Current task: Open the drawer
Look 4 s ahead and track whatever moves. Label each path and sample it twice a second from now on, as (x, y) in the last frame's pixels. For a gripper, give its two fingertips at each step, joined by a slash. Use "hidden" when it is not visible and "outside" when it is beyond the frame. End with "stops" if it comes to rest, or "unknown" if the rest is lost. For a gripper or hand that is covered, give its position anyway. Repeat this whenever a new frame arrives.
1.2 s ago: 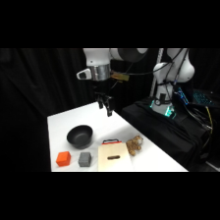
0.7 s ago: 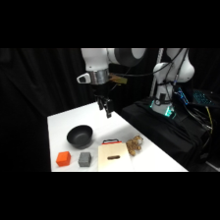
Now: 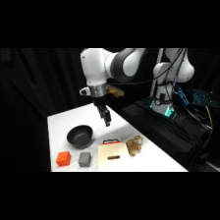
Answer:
wooden drawer with red front and black handle: (112, 154) (112, 154) (112, 154) (112, 154) (112, 154) (112, 154) (111, 147) (109, 136) (109, 136)
gripper: (102, 117)/(108, 125) (104, 123)/(109, 132) (104, 127)/(109, 136) (106, 130)/(109, 139) (107, 133)/(110, 142) (109, 135)/(111, 144) (107, 130)/(109, 139) (107, 121)/(107, 128) (109, 116)/(111, 122)

